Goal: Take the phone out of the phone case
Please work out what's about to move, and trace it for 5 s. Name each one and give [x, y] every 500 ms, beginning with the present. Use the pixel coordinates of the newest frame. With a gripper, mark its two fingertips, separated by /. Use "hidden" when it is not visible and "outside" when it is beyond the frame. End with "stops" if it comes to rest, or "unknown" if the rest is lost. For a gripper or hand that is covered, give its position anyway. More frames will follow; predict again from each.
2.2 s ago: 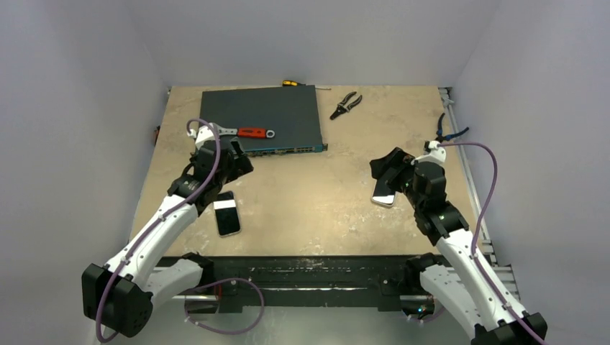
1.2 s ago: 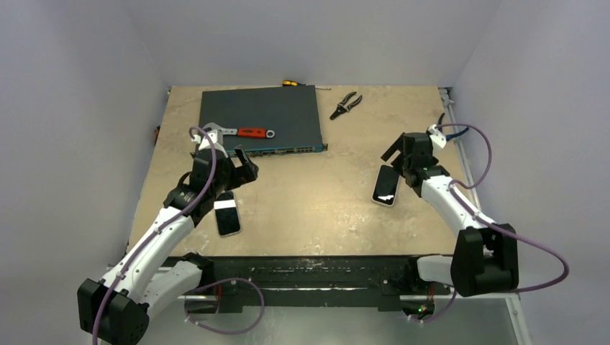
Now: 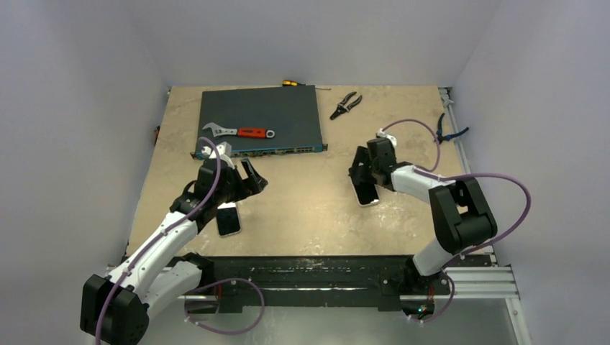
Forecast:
black phone in a white case: [364, 185] [334, 199] [334, 199] [334, 199] [334, 199] [332, 199] [328, 198] [317, 199] [314, 200] [314, 200] [310, 205]
robot's left gripper: [245, 189]/[265, 182] [246, 190]/[266, 183] [279, 178]/[291, 176] [309, 175]/[320, 176] [311, 173]/[323, 176] [321, 173]/[331, 175] [313, 180]/[322, 182] [292, 197]/[301, 198] [275, 185]/[293, 184] [297, 178]/[309, 178] [296, 199]/[306, 199]
robot's right gripper: [352, 172]/[374, 178] [321, 190]/[345, 188] [337, 191]/[356, 195] [344, 209]/[360, 218] [343, 210]/[358, 220] [341, 209]/[354, 218] [335, 207]/[345, 214] [327, 189]/[339, 196] [334, 187]/[350, 195] [328, 202]/[342, 210] [318, 190]/[332, 197]

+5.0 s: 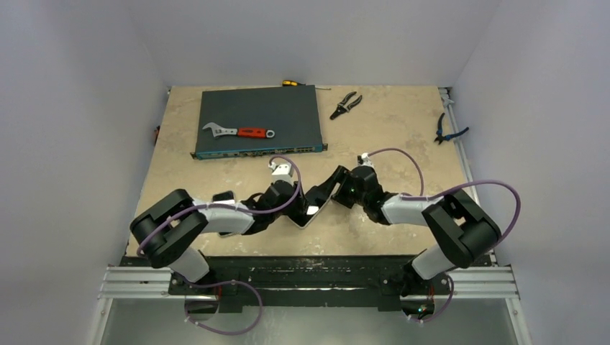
robot's left gripper: [296, 201]/[306, 201] [285, 205]/[298, 204] [290, 216]/[300, 217] [307, 223]/[316, 225] [272, 202]/[293, 202] [252, 206]/[278, 204] stops
robot's right gripper: [317, 188]/[331, 196] [321, 183]/[338, 187] [321, 199]/[336, 203] [314, 191]/[330, 195] [315, 191]/[341, 187] [306, 201]/[331, 190] [305, 210]/[328, 197] [304, 212]/[327, 200] stops

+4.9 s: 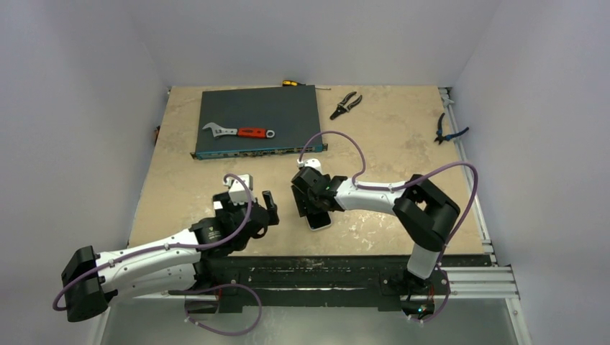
black phone in a white case: [315, 208] [323, 206] [329, 200] [330, 195] [328, 195] [327, 195] [326, 195] [315, 173] [294, 121] [299, 126] [298, 127]
robot's left gripper: [248, 208]/[274, 205] [259, 202]/[284, 199] [275, 172]/[295, 170] [308, 173]/[320, 175] [312, 179]/[321, 180] [318, 176]/[324, 176] [322, 178]/[323, 178] [312, 159]/[313, 159] [282, 102]/[283, 102] [286, 106]/[286, 106] [289, 110]/[289, 110]
robot's right gripper: [305, 209]/[325, 202] [314, 210]/[335, 202] [318, 201]/[338, 190] [318, 200]/[338, 187] [315, 198]/[334, 185] [314, 199]/[333, 186] [314, 198]/[334, 185] [304, 187]/[327, 173] [325, 161]/[336, 147] [332, 151]/[330, 140] [328, 139]/[324, 133]

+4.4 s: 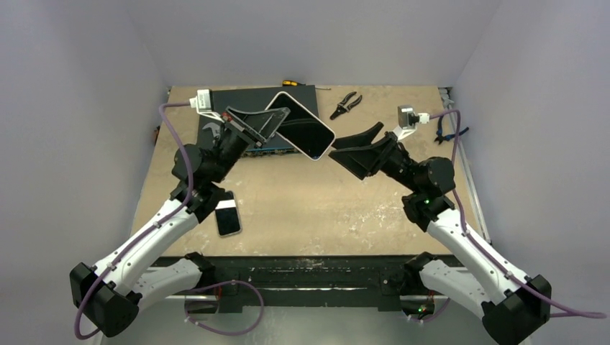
black phone in a white case: [299, 126] [298, 127] [297, 128] [296, 129] [292, 132] [293, 141] [295, 141] [295, 134] [294, 125] [292, 118] [291, 115]
robot's left gripper: [286, 107]/[287, 107] [288, 109]/[288, 109] [289, 111]/[289, 111] [286, 110]/[286, 110] [284, 111]/[284, 112] [286, 119]/[286, 119] [285, 121]/[285, 122] [283, 119]/[283, 120] [278, 97]/[278, 96] stops
robot's right gripper: [332, 151]/[331, 141] [329, 141]/[326, 134] [319, 136]/[318, 133] [314, 132]/[313, 132] [309, 133]/[308, 133] [310, 138]/[309, 138] [313, 138]/[312, 138] [319, 140]/[317, 136] [311, 158]/[313, 144] [305, 142]/[307, 134] [306, 139]/[309, 131]

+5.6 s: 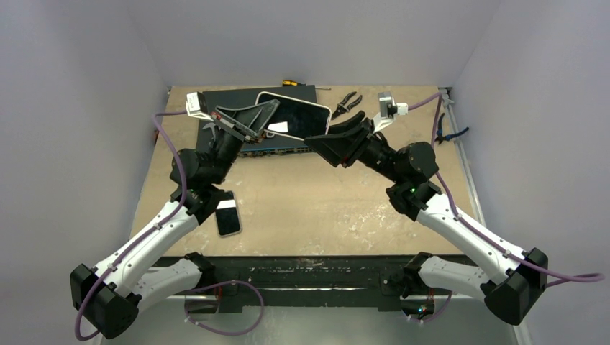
black phone in a white case: [293, 116] [293, 116] [298, 113] [307, 115] [311, 120] [312, 122] [319, 121] [327, 120] [330, 124] [327, 132] [311, 134]
robot's left gripper: [277, 100]/[276, 99] [277, 100]/[276, 99] [279, 98]/[279, 97] [296, 99]/[296, 98] [302, 106]/[301, 105] [303, 109]/[302, 108] [315, 107]/[315, 106] [324, 109]/[323, 108] [330, 116]/[328, 114] [338, 130]/[336, 126] [306, 113]/[304, 111]
robot's right gripper: [306, 138]/[308, 130] [304, 140]/[306, 133] [305, 138]/[306, 134] [314, 141]/[317, 135] [316, 145]/[318, 139] [315, 147]/[317, 141] [322, 149]/[325, 141] [325, 147]/[328, 139] [325, 150]/[328, 142] [327, 150]/[327, 149] [342, 176]/[353, 149]

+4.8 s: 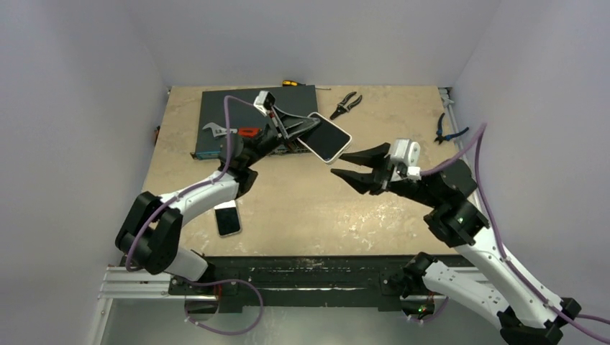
black phone in a white case: [324, 137] [297, 130] [287, 128] [288, 131] [288, 132] [286, 132] [284, 131] [283, 131] [284, 127] [288, 124] [292, 122]
robot's left gripper: [322, 124]/[320, 121] [284, 97]/[283, 96] [279, 102]/[278, 101] [280, 105]/[279, 104] [279, 107]/[278, 107] [274, 105]/[274, 104] [271, 105]/[271, 105] [270, 106]/[269, 106] [274, 105]/[273, 104] [281, 102]/[280, 101] [286, 100]/[285, 99]
robot's right gripper: [332, 168]/[337, 154] [348, 173]/[361, 150] [322, 151]/[328, 143] [319, 139]/[323, 134] [321, 132]/[321, 130] [314, 131]/[313, 131] [310, 134]/[309, 134] [311, 133]/[309, 132] [313, 130]/[310, 129] [317, 123]/[314, 122] [321, 120]/[318, 119]

